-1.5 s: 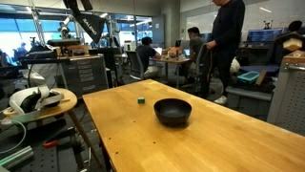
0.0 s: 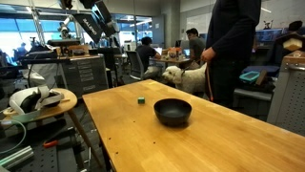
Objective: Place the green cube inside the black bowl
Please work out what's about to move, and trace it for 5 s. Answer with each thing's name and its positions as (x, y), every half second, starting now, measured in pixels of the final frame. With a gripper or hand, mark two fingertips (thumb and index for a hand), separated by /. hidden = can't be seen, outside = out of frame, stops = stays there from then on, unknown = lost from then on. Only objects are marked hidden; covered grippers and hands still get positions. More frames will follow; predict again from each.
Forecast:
green cube: (141, 100) (141, 100) (141, 100) (141, 100) (141, 100) (141, 100) (141, 100) (141, 100) (142, 99) (144, 98) (151, 91)
hand of person with leash on the left: (202, 57)/(203, 60) (208, 55)/(209, 58) (218, 55)/(218, 59) (223, 52)/(224, 56) (225, 50)/(226, 54) (230, 55)/(230, 59) (229, 56)/(230, 60) (228, 57)/(229, 61) (229, 56)/(229, 60) stops
hand of person with leash on the right: (202, 55)/(204, 61) (214, 55)/(217, 62) (227, 58)/(230, 64) (228, 55)/(231, 60) (225, 50)/(227, 56) (230, 57)/(232, 64) (240, 56)/(240, 63) (237, 60)/(240, 65) (241, 60)/(247, 64) (247, 59)/(255, 62) (248, 59)/(257, 61)
gripper: (114, 33)/(110, 36) (129, 53)/(126, 53) (144, 62)/(143, 59) (155, 70)/(153, 67) (151, 84)/(150, 80) (147, 93)/(148, 87) (144, 98)/(147, 92) (141, 102)/(145, 96) (141, 101)/(142, 98) (142, 100)/(143, 97) (150, 92)/(151, 89)

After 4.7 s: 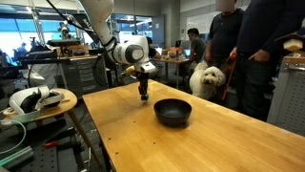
green cube: (144, 97) (154, 87) (164, 82) (171, 85) (174, 91) (176, 98) (176, 108) (178, 115) stops
gripper: (144, 99)/(146, 95) (154, 88)/(154, 85) (163, 83)/(164, 80) (171, 86)/(172, 83) (174, 94)/(177, 90) (174, 100)/(177, 96) (173, 110)/(176, 106) (172, 111)/(177, 103) (175, 100)/(178, 92) (169, 83)/(167, 78) (161, 78)/(157, 73)

